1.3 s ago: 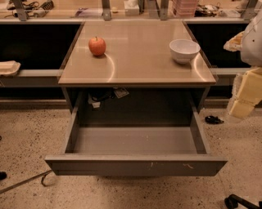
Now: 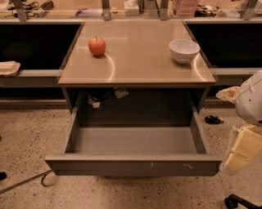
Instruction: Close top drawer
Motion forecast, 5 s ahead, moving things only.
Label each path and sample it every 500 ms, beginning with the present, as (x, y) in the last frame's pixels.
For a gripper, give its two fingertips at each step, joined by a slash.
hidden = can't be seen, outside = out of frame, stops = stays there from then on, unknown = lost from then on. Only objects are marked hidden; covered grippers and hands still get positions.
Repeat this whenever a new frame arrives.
gray top drawer: (136, 136) (136, 136) (136, 136) (136, 136) (136, 136) (136, 136) (136, 136) (136, 136) (136, 136) (136, 125) (136, 121)
robot gripper with yellow fingers: (217, 96)/(226, 172) (219, 103)/(228, 182) (215, 128)/(227, 197) (200, 156)/(216, 207) (170, 176)/(189, 207) (151, 176)/(172, 207) (142, 169)/(160, 207) (144, 165)/(163, 207) (143, 163)/(161, 207) (131, 148)/(146, 201) (127, 142)/(140, 193)

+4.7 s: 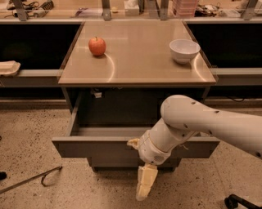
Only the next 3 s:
gray top drawer: (136, 122) (136, 120) (135, 113) (135, 107) (135, 107) (135, 102) (135, 97)
robot gripper with yellow fingers: (127, 143)/(140, 198) (127, 141)/(140, 191) (132, 133)/(144, 180) (138, 124)/(147, 170) (136, 122)/(146, 167) (134, 116)/(143, 157) (131, 109)/(140, 147)

